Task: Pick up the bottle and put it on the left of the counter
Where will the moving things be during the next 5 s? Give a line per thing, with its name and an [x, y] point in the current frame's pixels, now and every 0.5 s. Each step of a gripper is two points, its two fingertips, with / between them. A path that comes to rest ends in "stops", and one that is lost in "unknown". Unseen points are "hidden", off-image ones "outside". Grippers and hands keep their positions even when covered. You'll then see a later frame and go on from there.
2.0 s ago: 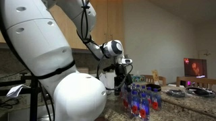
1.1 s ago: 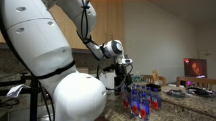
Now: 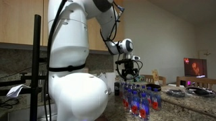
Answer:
Fiji water bottle with blue cap: [135, 105] [135, 105] [135, 105] [135, 105] [135, 105] [135, 105] [136, 105] [135, 103] [134, 92] [134, 79] [148, 70]
gripper: [135, 82]/[126, 82] [137, 88]/[129, 86] [136, 92]/[129, 89] [138, 90]/[132, 88] [139, 93]/[133, 91] [138, 95]/[133, 93] [136, 95]/[133, 94] [135, 94]/[133, 93] [132, 83]/[131, 82] [133, 70]/[132, 69] [147, 59]/[145, 59]

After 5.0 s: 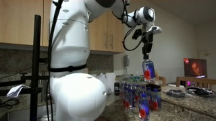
Fiji water bottle with blue cap: [148, 70] [151, 71] [150, 73] [152, 79] [158, 82] [161, 84] [163, 87] [164, 92] [165, 96] stops
gripper: [147, 59]/[145, 59] [149, 60]/[148, 61] [149, 63]/[147, 63] [151, 70]/[150, 69] [157, 72]/[156, 71] [161, 73]/[160, 73] [162, 77]/[161, 77] [165, 85]/[164, 84] stops

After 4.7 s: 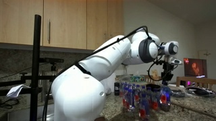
Fiji water bottle with blue cap: [165, 95] [164, 96] [163, 96] [162, 95] [164, 95] [169, 96] [170, 101] [168, 103] [165, 106] [167, 106] [169, 106]
Fiji water bottle with blue cap: [156, 100] [154, 100] [153, 102] [152, 103] [150, 105] [150, 107] stops
gripper: [166, 85]/[164, 84] [168, 88]/[166, 87] [171, 89]/[169, 87] [167, 87]/[166, 86] [169, 87]/[167, 85] [172, 87]/[171, 85] [172, 91]/[172, 90] [171, 93]/[170, 92] [169, 94]/[167, 93] [171, 86]/[167, 84] [167, 76]/[163, 75]

